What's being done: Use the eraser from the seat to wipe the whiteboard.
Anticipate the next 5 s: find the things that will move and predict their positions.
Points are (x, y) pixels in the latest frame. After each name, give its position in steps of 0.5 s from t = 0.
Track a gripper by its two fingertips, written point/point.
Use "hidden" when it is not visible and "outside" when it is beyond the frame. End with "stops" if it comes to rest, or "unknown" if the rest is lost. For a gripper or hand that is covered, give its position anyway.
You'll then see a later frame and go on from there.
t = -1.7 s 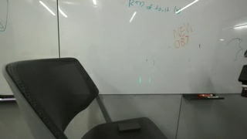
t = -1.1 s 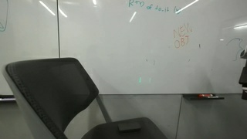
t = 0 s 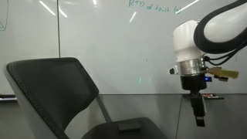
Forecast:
black whiteboard eraser: (129, 127) (129, 127) (129, 127) (129, 127) (129, 127) (129, 127) (129, 125) (130, 125) (140, 123) (142, 103) (145, 87)
gripper: (199, 114)/(202, 125) (172, 105)/(175, 116) (152, 107)/(154, 118) (142, 114)/(144, 125) (134, 115)/(135, 125) (132, 119)/(133, 129) (132, 123)/(132, 131) (134, 124)/(134, 131) (144, 123)/(145, 129) (144, 102)/(145, 107) (149, 89)/(147, 93)

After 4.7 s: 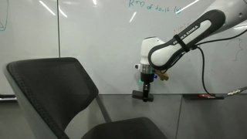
black whiteboard eraser: (143, 96) (147, 83) (151, 70) (155, 64) (152, 65) (147, 72) (147, 70) (148, 68) (151, 67) (157, 63) (162, 64)
gripper: (146, 97)/(146, 101) (149, 84)/(147, 87) (154, 74)/(150, 76) (159, 64)/(154, 66) (155, 68)/(150, 70) (150, 75)/(145, 78) (150, 70)/(145, 74) (151, 70)/(146, 74) (154, 68)/(148, 72) (161, 64)/(155, 68) (166, 65)/(160, 69)

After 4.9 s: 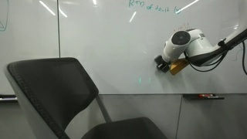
black whiteboard eraser: (162, 64) (160, 67) (156, 72) (157, 70) (160, 63) (160, 61) (154, 64) (153, 68) (160, 67) (165, 67) (165, 68)
gripper: (166, 65)/(160, 69) (165, 67)/(160, 71) (159, 73)/(155, 77) (160, 71)/(156, 76) (164, 63)/(159, 67) (164, 60)/(160, 65) (157, 64)/(152, 70) (156, 68)/(152, 73) (163, 67)/(158, 73) (169, 66)/(165, 71) (168, 68)/(163, 73)

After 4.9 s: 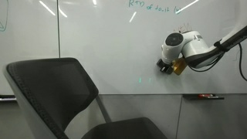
black whiteboard eraser: (165, 67) (166, 72) (166, 86) (167, 101) (165, 114) (156, 124) (148, 133) (142, 137) (139, 137) hidden hidden
gripper: (169, 66)/(164, 72) (169, 73)/(164, 77) (170, 84)/(165, 88) (172, 101)/(168, 106) (170, 119)/(168, 127) (167, 135)/outside outside outside (143, 136)/outside (142, 129)/outside (144, 127)/outside

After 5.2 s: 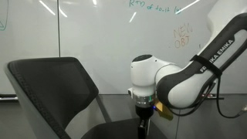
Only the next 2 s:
gripper: (147, 124)/outside (152, 107)/(148, 119) (157, 99)/(151, 108) (163, 98)/(154, 105) (163, 98)/(155, 106)

